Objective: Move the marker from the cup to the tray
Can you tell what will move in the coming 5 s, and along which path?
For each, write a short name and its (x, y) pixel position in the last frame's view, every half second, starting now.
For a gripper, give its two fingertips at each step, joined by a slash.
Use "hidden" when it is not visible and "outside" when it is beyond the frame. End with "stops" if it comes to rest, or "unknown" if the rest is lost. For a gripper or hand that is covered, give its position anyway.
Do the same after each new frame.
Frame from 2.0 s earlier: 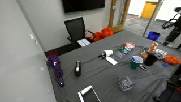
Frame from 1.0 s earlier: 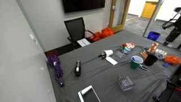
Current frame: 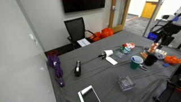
gripper: (155, 42)/(158, 48) (151, 43)/(157, 49) (150, 43)/(156, 49) (144, 44)/(149, 50) (138, 49)/(143, 55) (132, 54)/(138, 60) (132, 55)/(137, 60) (132, 55)/(138, 61) (131, 56)/(137, 62) (131, 58)/(134, 61) (132, 59)/(133, 60)

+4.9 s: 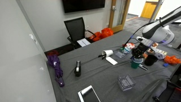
blue-capped marker: (134, 62) (135, 61) (135, 56) (136, 51) (136, 39) (130, 38) (126, 41) (123, 45) (122, 49) (122, 50) (120, 51)
gripper: (132, 59)/(133, 60) (132, 59)/(134, 60) (133, 55)/(134, 56) (134, 48)/(135, 49) (135, 32)/(135, 33) (129, 29)/(128, 30) (123, 37)/(122, 37) (121, 41)/(120, 41) (120, 44)/(120, 44) (120, 45)/(120, 46) (121, 44)/(119, 46)

